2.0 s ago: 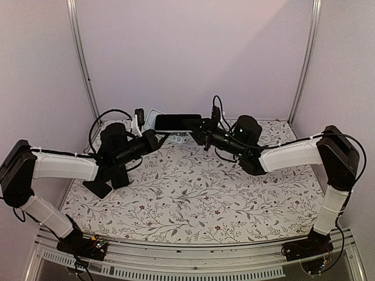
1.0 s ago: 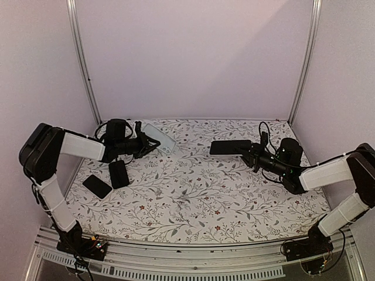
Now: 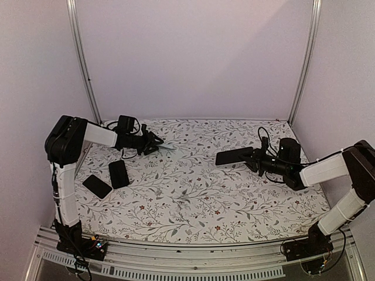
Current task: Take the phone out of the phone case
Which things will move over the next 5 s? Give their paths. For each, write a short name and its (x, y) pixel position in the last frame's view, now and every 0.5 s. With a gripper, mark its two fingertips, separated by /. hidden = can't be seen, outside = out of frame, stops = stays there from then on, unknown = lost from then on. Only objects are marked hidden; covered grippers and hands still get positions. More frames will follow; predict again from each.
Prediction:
robot's left gripper: (158, 148)/(162, 142) (150, 149)/(158, 141) (146, 147)/(154, 139) (144, 142)/(152, 134) (145, 140)/(153, 131) (147, 141)/(155, 133) (147, 138)/(154, 131) (137, 146)/(147, 139) (112, 164)/(128, 159) (108, 171)/(127, 167) (109, 170)/(128, 166)
robot's right gripper: (239, 155)/(240, 157) (237, 153)/(238, 155) (237, 151)/(238, 154) (237, 150)/(239, 155) (238, 154)/(243, 163) (242, 154)/(250, 164) (246, 156)/(257, 166) (249, 152)/(264, 163) (256, 141)/(272, 151) stops

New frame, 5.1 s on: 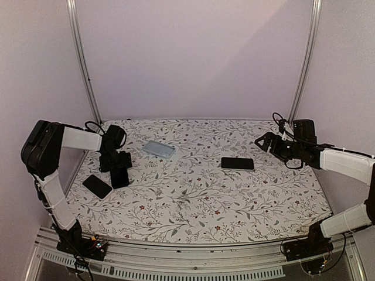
black phone in black case: (119, 174) (121, 174) (134, 175) (150, 175) (165, 173) (171, 172) (175, 170) (177, 170) (179, 162) (182, 152) (184, 147)
robot's left gripper: (110, 169)/(129, 166) (114, 168)/(129, 166) (126, 172)/(141, 168) (146, 173)/(160, 165) (160, 174)/(172, 164) (165, 173)/(177, 163) (169, 171)/(181, 161) (169, 170)/(181, 160) (166, 157)/(180, 146) (160, 147)/(170, 137) (163, 147)/(169, 137)
robot's right gripper: (255, 142)/(270, 150) (251, 142)/(263, 151) (232, 147)/(245, 155) (194, 156)/(208, 161) (174, 167)/(188, 170) (173, 175)/(186, 178) (174, 179)/(182, 181) (178, 180)/(180, 181) (179, 170)/(180, 170) (186, 155)/(187, 155) (186, 153)/(187, 154)

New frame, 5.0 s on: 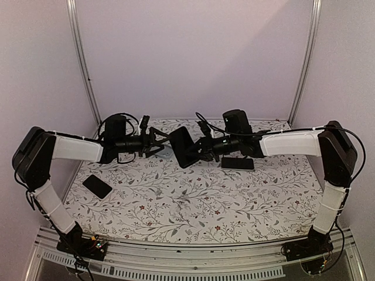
black phone in black case: (184, 147) (183, 143) (183, 143) (184, 145) (185, 145) (181, 134) (180, 128) (179, 127) (179, 124) (180, 117) (181, 108)
robot's left gripper: (163, 147)/(169, 137) (169, 142)/(169, 132) (176, 138)/(174, 131) (178, 136)/(178, 134) (176, 138)/(176, 137) (173, 127)/(173, 126) (171, 120)/(170, 119) (171, 120)/(170, 119) (171, 117)/(171, 116) (173, 110)/(172, 109) (175, 100)/(173, 99)
robot's right gripper: (186, 153)/(187, 154) (185, 149)/(186, 150) (186, 148)/(187, 150) (188, 150)/(188, 151) (188, 140)/(192, 147) (196, 137)/(198, 143) (194, 137)/(196, 142) (199, 129)/(200, 133) (200, 129)/(200, 130) (202, 122)/(201, 122) (201, 113)/(200, 114)

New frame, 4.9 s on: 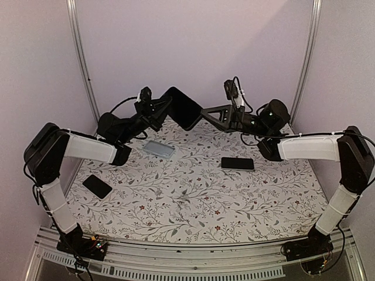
black phone in black case: (181, 109) (181, 106) (182, 108) (187, 113) (189, 117) (189, 123) (189, 125) (188, 128) (185, 127) stops
robot's left gripper: (174, 102)/(173, 101) (177, 98)/(176, 97) (178, 99)/(177, 97) (184, 105)/(183, 103) (186, 109)/(185, 107) (185, 114)/(184, 113) (185, 116)/(184, 114) (183, 120)/(182, 119) (180, 119)/(179, 117) (179, 118)/(178, 116) (178, 116)/(177, 115)
robot's right gripper: (201, 115)/(200, 115) (199, 114)/(198, 114) (197, 116)/(197, 116) (202, 121)/(202, 121) (206, 127)/(206, 128) (205, 131)/(206, 131) (207, 131)/(210, 131) (207, 134)/(211, 135) (206, 132)/(210, 135) (205, 131)/(209, 135) (203, 131)/(206, 135)

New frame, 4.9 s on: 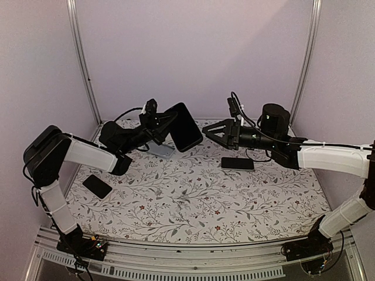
black phone in black case: (183, 127) (183, 127) (183, 127) (182, 127) (181, 126) (181, 126) (180, 121) (178, 114) (180, 111) (177, 115) (177, 116)
robot's left gripper: (178, 116)/(177, 115) (178, 116)/(177, 115) (177, 115)/(176, 114) (177, 115)/(176, 114) (175, 115)/(174, 113) (175, 114)/(174, 113) (176, 111)/(175, 109) (175, 103)/(174, 101) (176, 97)/(175, 96) (172, 101)/(170, 100) (172, 104)/(171, 103)
robot's right gripper: (203, 130)/(206, 135) (203, 133)/(206, 137) (200, 139)/(203, 143) (200, 140)/(202, 142) (203, 136)/(205, 138) (198, 139)/(199, 141) (197, 135)/(197, 136) (195, 129)/(195, 129) (198, 154)/(199, 155) (200, 147)/(201, 149) (200, 133)/(201, 135)

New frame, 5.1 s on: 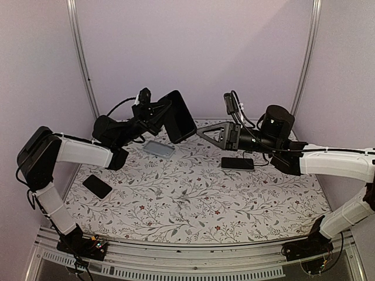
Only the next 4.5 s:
black phone in black case: (177, 117) (177, 117) (176, 116) (175, 116) (174, 115) (174, 114) (174, 113) (177, 118) (179, 126) (180, 127)
robot's left gripper: (172, 104)/(171, 103) (172, 105)/(171, 103) (171, 104)/(170, 103) (170, 103)/(168, 102) (170, 103)/(169, 102) (169, 102)/(168, 101) (169, 102)/(168, 101) (172, 110)/(171, 109) (175, 117)/(175, 115) (176, 118)/(175, 116)
robot's right gripper: (197, 132)/(199, 133) (195, 132)/(198, 133) (194, 132)/(197, 134) (195, 132)/(198, 137) (195, 132)/(199, 137) (196, 130)/(199, 137) (194, 129)/(198, 136) (194, 131)/(198, 137) (190, 131)/(191, 133) (190, 131)/(190, 135)

